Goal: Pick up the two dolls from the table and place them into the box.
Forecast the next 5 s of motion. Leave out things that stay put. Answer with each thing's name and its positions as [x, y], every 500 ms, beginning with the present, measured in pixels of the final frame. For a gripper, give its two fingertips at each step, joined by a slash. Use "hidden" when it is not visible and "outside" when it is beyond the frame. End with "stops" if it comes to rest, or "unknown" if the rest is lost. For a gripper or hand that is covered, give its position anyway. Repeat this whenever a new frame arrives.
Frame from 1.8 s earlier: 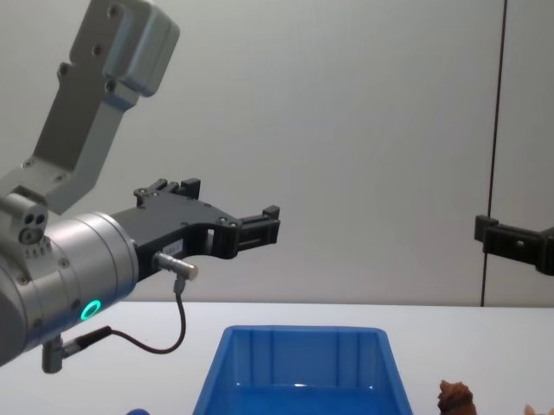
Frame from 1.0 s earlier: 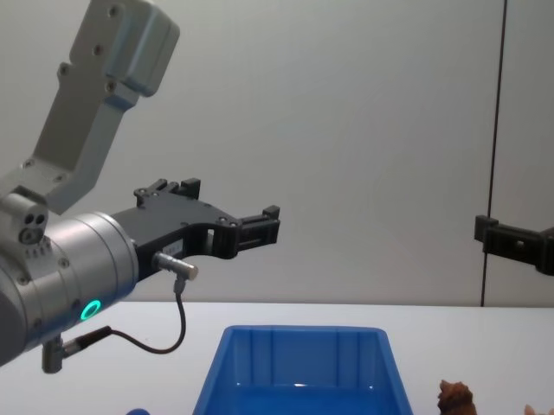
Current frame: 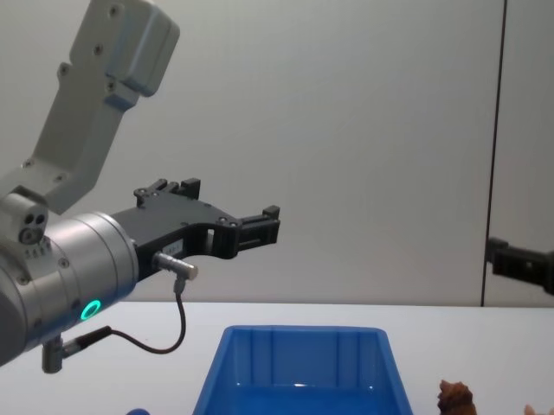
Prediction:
pink toy pig: [542, 412] [542, 412] hidden [542, 412] [541, 412] [542, 404] [537, 347] [490, 291] [405, 274] [337, 382] [323, 404]
right gripper: [492, 250]/[552, 227] [503, 317]/[552, 292] [512, 394]/[552, 367] outside outside outside [520, 333]/[552, 317] [477, 313]/[513, 298] [393, 297]/[430, 284] [291, 339]/[345, 312] [287, 357]/[354, 322]

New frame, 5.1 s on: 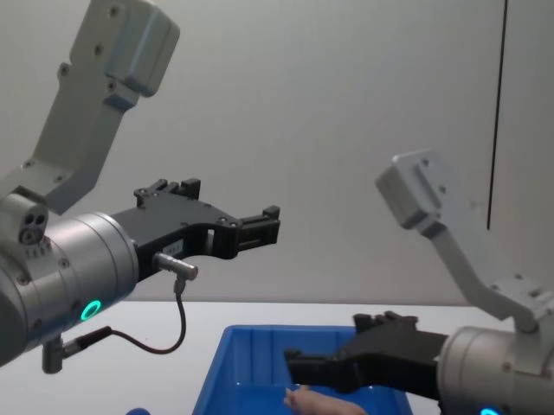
brown toy lion: hidden [457, 403] [457, 403] [457, 403] [457, 403] [449, 399] [448, 343] [386, 353] [342, 383] [335, 395] [337, 395]
right gripper: [291, 359]/[361, 323] [371, 365]/[447, 329] [421, 395]/[502, 362] [447, 413]/[529, 393] outside outside [444, 354]/[480, 345] [386, 314]/[425, 304] [321, 308]/[379, 290] [336, 317]/[409, 296] [401, 319]/[479, 298]

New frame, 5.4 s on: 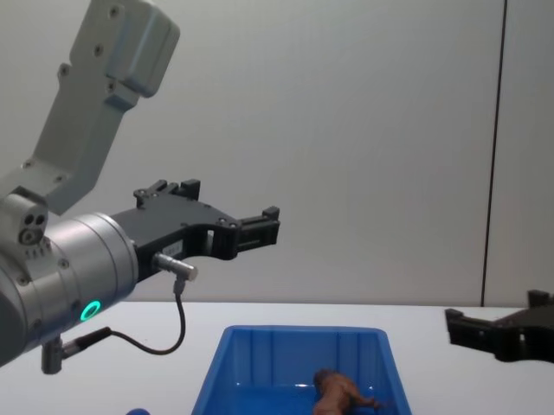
round blue toy: [138, 412] [138, 412] [138, 412] [138, 412] hidden hidden [138, 413] [142, 413] [143, 394] [158, 327] [203, 267]
left gripper: [193, 188]/[273, 218] [171, 206]/[252, 233] [123, 258]/[203, 281] [89, 321]/[169, 342] [92, 355]/[168, 378] [98, 386]/[168, 409] [114, 404]/[167, 413] [125, 412]/[158, 413] [134, 379]/[156, 385] [152, 303]/[171, 311] [194, 242]/[215, 250]
right gripper: [453, 320]/[536, 300] [480, 322]/[552, 303] [489, 323]/[552, 304] stops

